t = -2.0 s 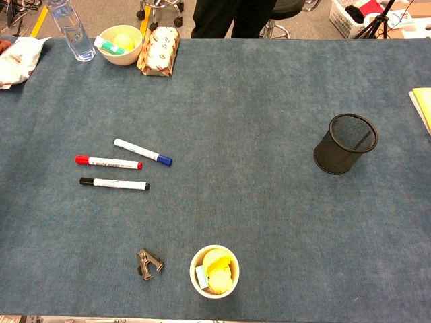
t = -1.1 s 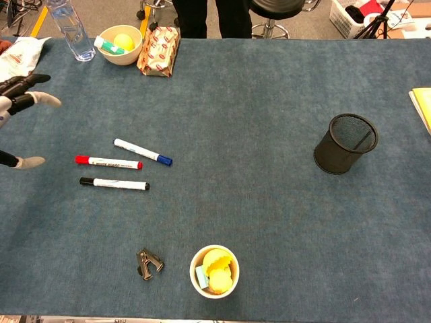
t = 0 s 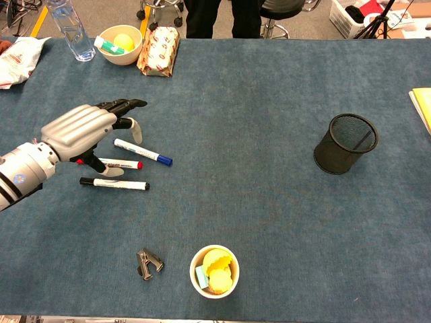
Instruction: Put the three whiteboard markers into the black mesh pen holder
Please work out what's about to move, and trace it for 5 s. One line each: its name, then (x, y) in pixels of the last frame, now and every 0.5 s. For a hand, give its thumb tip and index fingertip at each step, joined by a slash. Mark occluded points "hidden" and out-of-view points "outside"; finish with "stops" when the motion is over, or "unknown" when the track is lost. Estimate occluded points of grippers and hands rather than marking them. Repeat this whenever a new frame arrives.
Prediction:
blue whiteboard marker: (143, 152) (143, 152) (143, 152) (143, 152) (143, 152) (146, 148) (145, 147) (145, 144) (145, 138) (137, 129) (130, 125)
left robot hand: (123, 172)/(140, 143) (149, 171)/(166, 144) (153, 170)/(166, 149) (157, 168)/(169, 148) (154, 168)/(164, 149) (156, 159)/(163, 149) (156, 157)/(161, 150) (156, 155)/(161, 147) (158, 148)/(162, 141) (151, 139)/(155, 131) (143, 135)/(147, 126)
right robot hand: outside outside outside outside outside outside outside outside outside (403, 167)/(411, 88) (366, 167)/(378, 98)

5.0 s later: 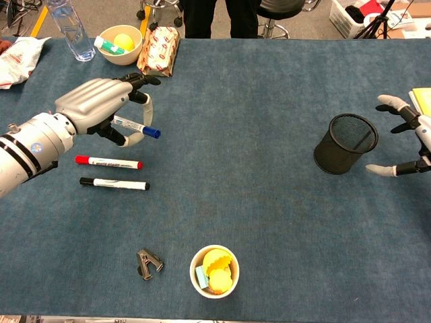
blue whiteboard marker: (130, 125) (123, 125) (116, 125) (119, 123) (147, 120) (198, 117) (242, 114) (272, 107) (275, 108) (267, 110) (251, 110)
black mesh pen holder: (345, 144) (341, 144) (327, 145) (323, 143) (308, 139) (280, 139) (262, 144) (241, 147) (227, 151) stops
left robot hand: (143, 135)/(147, 126) (137, 134)/(141, 125) (131, 134)/(135, 126) (134, 133)/(138, 124) (163, 130)/(167, 119) (215, 124)/(218, 111) (257, 118)/(260, 103) (287, 108)/(290, 92) (290, 106)/(291, 91) (281, 109)/(282, 94) (263, 106)/(265, 92)
right robot hand: (366, 167)/(378, 98) (334, 168)/(345, 103) (317, 169)/(324, 108) (311, 166)/(317, 109) (297, 163)/(302, 106) (271, 164)/(272, 106) (254, 169)/(252, 109) (237, 174)/(228, 114) (224, 178)/(211, 118) (221, 176)/(207, 114) (221, 178)/(207, 115)

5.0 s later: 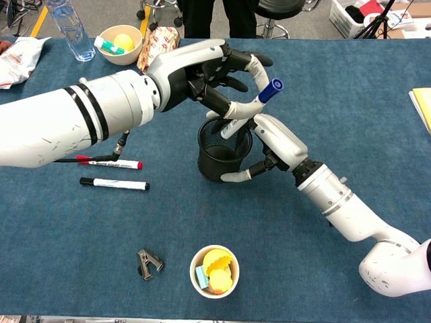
blue whiteboard marker: (251, 110) (235, 147) (267, 136) (304, 116) (340, 98) (350, 98) (353, 98) (352, 102) (355, 104) (354, 107) (354, 108)
black mesh pen holder: (224, 149) (228, 148) (261, 136) (298, 109) (335, 89) (345, 88) (348, 89) (348, 93) (350, 96) (350, 98) (349, 99)
left robot hand: (263, 106)/(265, 92) (258, 104)/(275, 73) (212, 94)/(229, 67) (143, 95)/(154, 75) (113, 127)/(122, 111) (110, 155)/(121, 139) (119, 163)/(129, 148) (119, 168)/(130, 153) (122, 167)/(131, 155) (120, 168)/(125, 159) (121, 166)/(124, 157)
right robot hand: (221, 178)/(207, 115) (226, 176)/(211, 115) (257, 164)/(243, 102) (290, 142)/(279, 71) (323, 125)/(318, 48) (332, 124)/(329, 46) (335, 125)/(333, 47) (335, 128)/(332, 51) (337, 130)/(334, 54) (337, 133)/(334, 57) (336, 134)/(334, 58)

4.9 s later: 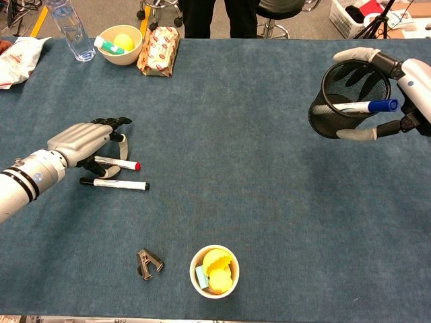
blue whiteboard marker: (354, 108) (353, 109) (333, 131) (305, 144) (289, 146) (266, 150) (249, 153) (236, 155) (234, 154) (243, 149) (277, 132)
red whiteboard marker: (108, 161) (111, 151) (127, 129) (160, 115) (195, 113) (226, 109) (247, 112) (258, 129) (257, 141) (240, 155) (274, 139)
black mesh pen holder: (349, 99) (348, 100) (329, 124) (300, 139) (281, 146) (258, 152) (242, 156) (229, 159) (226, 158) (235, 153) (269, 135)
left robot hand: (120, 168)/(123, 159) (124, 157)/(127, 148) (137, 134)/(141, 124) (169, 121)/(174, 108) (204, 119)/(210, 104) (236, 114)/(242, 97) (256, 116)/(261, 98) (267, 131)/(271, 114) (267, 135)/(284, 113) (244, 125)/(263, 86) (175, 84)/(191, 47)
right robot hand: (337, 133)/(334, 58) (335, 135)/(333, 60) (320, 155)/(312, 86) (293, 168)/(284, 103) (274, 174)/(268, 110) (253, 179)/(244, 117) (238, 183)/(227, 120) (226, 186)/(215, 121) (222, 185)/(212, 119) (232, 181)/(221, 116) (265, 165)/(252, 99)

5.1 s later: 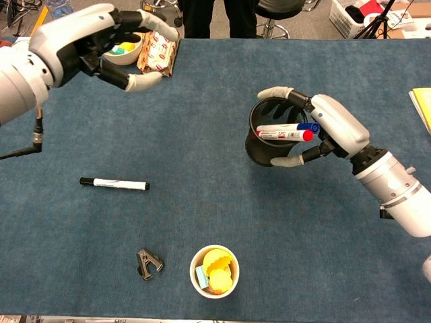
blue whiteboard marker: (284, 129) (322, 99) (348, 80) (348, 84) (347, 87) (347, 89) (349, 90) (349, 92) (348, 92) (330, 108) (314, 124)
red whiteboard marker: (280, 135) (317, 104) (341, 83) (342, 87) (342, 90) (342, 92) (343, 93) (345, 94) (343, 95) (326, 110) (310, 127)
black whiteboard marker: (114, 184) (114, 184) (114, 184) (114, 184) (114, 184) (114, 184) (114, 184) (116, 179) (123, 175) (133, 152) (150, 128)
black mesh pen holder: (276, 131) (315, 94) (341, 73) (342, 78) (341, 80) (341, 82) (343, 84) (343, 86) (342, 86) (325, 102) (310, 120)
left robot hand: (162, 76)/(176, 39) (115, 126)/(135, 94) (119, 170)/(136, 147) (129, 182)/(142, 166) (132, 187)/(144, 173) (134, 192)/(144, 178) (138, 192)/(145, 182) (138, 189)/(143, 181) (143, 184)/(149, 176) (151, 155)/(156, 143) (163, 124)/(167, 111)
right robot hand: (271, 161)/(258, 96) (304, 130)/(296, 52) (327, 112)/(325, 28) (328, 116)/(326, 34) (328, 118)/(325, 37) (328, 120)/(325, 39) (329, 121)/(328, 41) (330, 122)/(328, 42) (328, 123)/(327, 42) (314, 137)/(310, 61) (301, 152)/(294, 81)

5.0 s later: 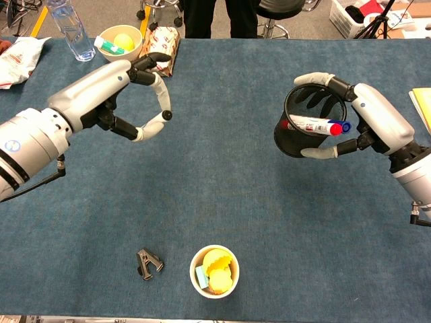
blue whiteboard marker: (314, 124) (288, 143) (271, 147) (261, 146) (250, 148) (244, 147) (253, 138) (271, 138) (280, 148) (287, 157) (290, 155)
red whiteboard marker: (310, 127) (284, 145) (268, 150) (257, 150) (246, 152) (240, 152) (251, 142) (269, 142) (278, 152) (285, 161) (286, 159)
black whiteboard marker: (150, 128) (188, 104) (224, 106) (251, 113) (269, 122) (261, 130) (246, 150) (262, 149) (272, 158) (279, 166) (283, 165)
black mesh pen holder: (310, 120) (284, 140) (266, 145) (255, 147) (243, 150) (234, 150) (239, 147) (260, 143) (271, 152) (280, 159) (279, 159)
left robot hand: (163, 124)/(167, 111) (201, 100)/(205, 84) (240, 104)/(246, 86) (270, 111)/(276, 93) (288, 119)/(294, 100) (282, 120)/(290, 91) (265, 115)/(283, 43) (218, 93)/(232, 21) (164, 92)/(176, 23) (145, 94)/(157, 26) (133, 94)/(143, 30)
right robot hand: (301, 152)/(294, 81) (277, 170)/(268, 104) (260, 174)/(251, 111) (250, 175)/(240, 112) (239, 177)/(228, 114) (231, 180)/(217, 113) (236, 176)/(223, 108) (256, 172)/(242, 108) (268, 179)/(255, 120) (279, 186)/(266, 116) (297, 176)/(279, 99)

